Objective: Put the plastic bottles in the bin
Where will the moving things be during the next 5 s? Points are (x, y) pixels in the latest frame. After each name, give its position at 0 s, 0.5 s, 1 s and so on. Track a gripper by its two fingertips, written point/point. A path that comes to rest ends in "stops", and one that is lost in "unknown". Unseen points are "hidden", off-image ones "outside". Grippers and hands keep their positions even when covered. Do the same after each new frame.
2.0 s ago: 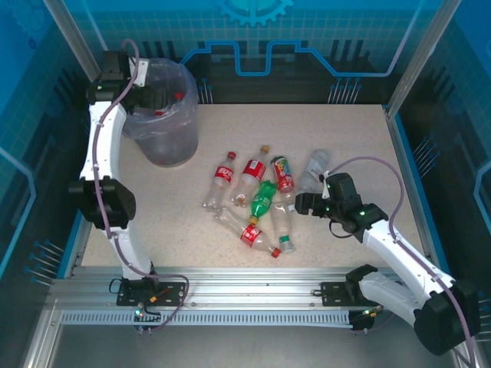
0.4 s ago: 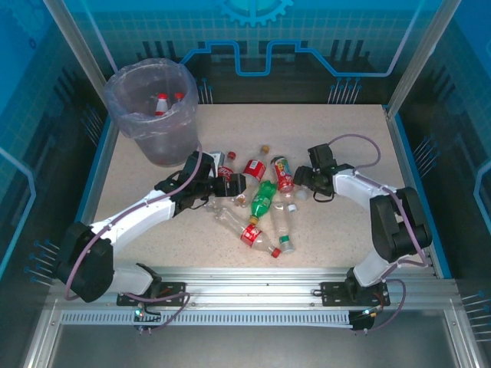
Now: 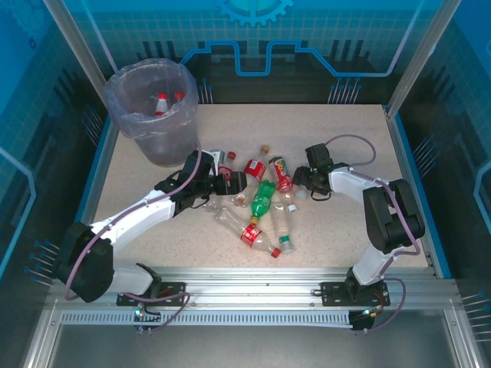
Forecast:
clear bottle with white label: (313, 172) (316, 172) (285, 182) (270, 184) (265, 186) (264, 187) (260, 186) (239, 121) (190, 101) (140, 80) (139, 91)
robot's left gripper: (221, 181)/(244, 180) (227, 178)/(249, 175) (249, 170)/(264, 163) (260, 176)/(270, 166) (262, 179)/(272, 169) (262, 179)/(270, 171) (259, 181)/(269, 174) (239, 112)/(250, 108) (136, 64)/(147, 55) (119, 64)/(130, 55) (128, 79)/(144, 76)
robot's right gripper: (299, 180)/(316, 186) (306, 181)/(322, 185) (281, 197)/(293, 193) (266, 199)/(276, 193) (261, 201)/(270, 194) (259, 203)/(271, 194) (271, 191)/(289, 180) (281, 190)/(302, 183) (284, 191)/(305, 185) (285, 195)/(306, 189) (285, 196)/(306, 191)

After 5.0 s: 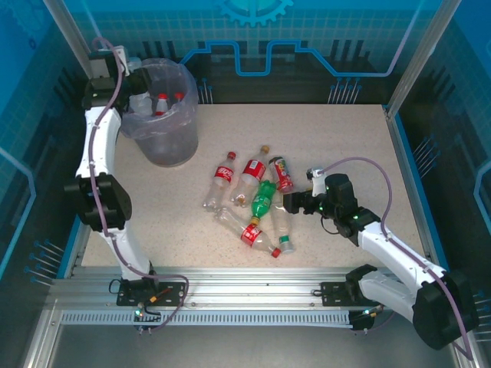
clear bottle with white label: (139, 90) (145, 103) (143, 109) (142, 109) (141, 110) hidden (141, 110) stops
red-label bottle with white cap: (283, 181) (283, 181) (283, 181) (283, 181) (283, 181) (283, 181) (283, 181) (284, 181) (289, 180) (302, 179) (300, 177)
robot's left gripper: (129, 79)/(144, 76) (138, 100)/(153, 100) (133, 105)/(159, 104) (133, 99)/(160, 98) (135, 87)/(165, 87) (170, 119)/(200, 121) (212, 183)/(234, 178) (216, 185)/(235, 176) (213, 188)/(233, 179) (214, 188)/(234, 179) (219, 187)/(236, 177)
robot's right gripper: (285, 196)/(306, 191) (289, 198)/(310, 193) (291, 198)/(312, 193) (291, 198)/(312, 194) (291, 198)/(313, 196) (289, 197)/(310, 195) (288, 191)/(309, 190) (280, 187)/(296, 186) (285, 186)/(300, 186) (294, 197)/(312, 197) (298, 193)/(312, 192)

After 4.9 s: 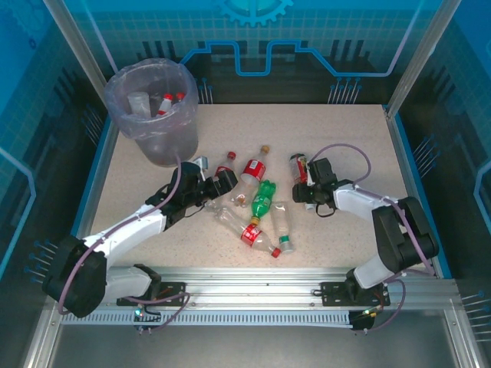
red-label bottle with white cap: (302, 179) (289, 171) (267, 179) (265, 179) (236, 135) (206, 90) (129, 61) (141, 78) (154, 92) (163, 102) (169, 107)
robot's left gripper: (216, 188)/(235, 178) (241, 176)/(252, 164) (258, 176)/(267, 164) (260, 172)/(265, 166) (257, 156)/(265, 152) (200, 82)/(212, 81) (104, 51)/(117, 46) (130, 66)/(140, 62) (154, 91)/(164, 89) (167, 104)/(177, 103) (165, 110)/(183, 108)
robot's right gripper: (297, 194)/(311, 193) (286, 191)/(297, 189) (265, 199)/(275, 196) (262, 199)/(274, 195) (275, 194)/(296, 186) (301, 194)/(324, 196) (301, 194)/(323, 197) (303, 195)/(327, 197) (304, 200)/(330, 200) stops

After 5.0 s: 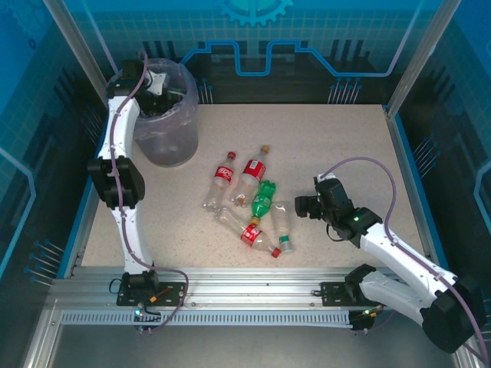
clear bottle with green band: (282, 226) (282, 226) (282, 226) (282, 226) (285, 223) (291, 218) (295, 207) (284, 196) (280, 195) (278, 195) (276, 187)
robot's left gripper: (165, 110)/(183, 108) (154, 97)/(176, 97) (151, 100)/(177, 98) (203, 139)/(223, 137) (223, 191)/(243, 189) (233, 188)/(251, 183) (245, 181)/(261, 174) (267, 189)/(279, 179) (271, 189)/(280, 181) (270, 186)/(279, 179) (270, 185)/(277, 180)
robot's right gripper: (301, 200)/(327, 198) (300, 200)/(326, 198) (296, 207)/(320, 204) (284, 233)/(301, 229) (281, 237)/(296, 235) (288, 235)/(301, 234) (295, 220)/(304, 220) (278, 207)/(286, 206) (273, 206)/(281, 205) (273, 207)/(280, 206) (272, 209)/(287, 206)

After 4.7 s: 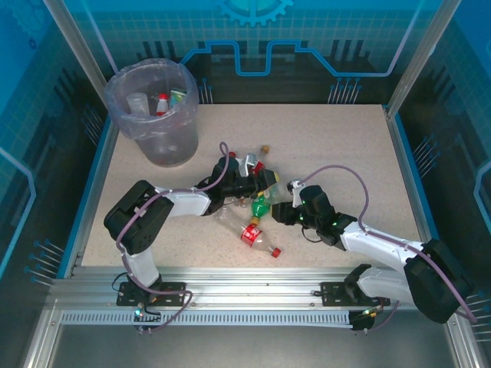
clear bottle with green band: (278, 195) (275, 182) (273, 168) (248, 145) (202, 112) (156, 78) (141, 74) (148, 90) (155, 105) (158, 108) (159, 110)
robot's left gripper: (270, 186)/(278, 179) (269, 186)/(276, 180) (270, 170)/(279, 166) (256, 124)/(266, 123) (185, 79)/(197, 76) (122, 58)/(136, 51) (132, 69)/(146, 66) (147, 94)/(161, 93) (155, 112)/(173, 110) (149, 107)/(174, 105) (134, 95)/(163, 94)
robot's right gripper: (273, 207)/(281, 206) (278, 205)/(295, 201) (295, 203)/(314, 204) (296, 205)/(314, 207) (295, 205)/(314, 205) (300, 206)/(320, 206) (302, 207)/(323, 207) (302, 208)/(323, 208) (302, 208)/(322, 208) (301, 208)/(322, 208) (279, 215)/(299, 212)

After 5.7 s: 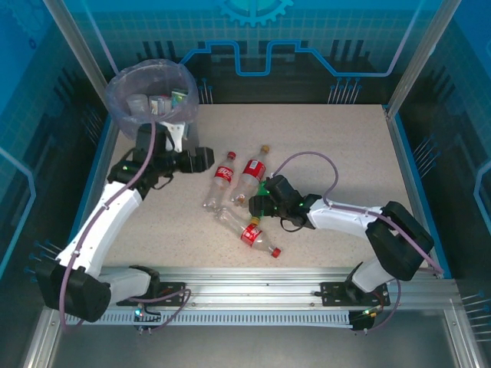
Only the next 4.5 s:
green bottle with yellow cap: (262, 201) (264, 200) (277, 196) (276, 195) (279, 191) (281, 187) (272, 189) stops
robot's left gripper: (188, 155)/(211, 155) (197, 184)/(219, 182) (210, 188)/(231, 183) (217, 187)/(237, 182) (227, 181)/(244, 174) (250, 177)/(261, 165) (264, 184)/(275, 173) (265, 182)/(273, 174) stops
robot's right gripper: (255, 204)/(277, 202) (255, 205)/(276, 204) (272, 205)/(291, 205) (271, 206)/(287, 205) (279, 205)/(294, 203) (278, 200)/(292, 196) (268, 203)/(281, 198) (267, 202)/(279, 198) (265, 203)/(282, 196) (282, 191)/(302, 188)

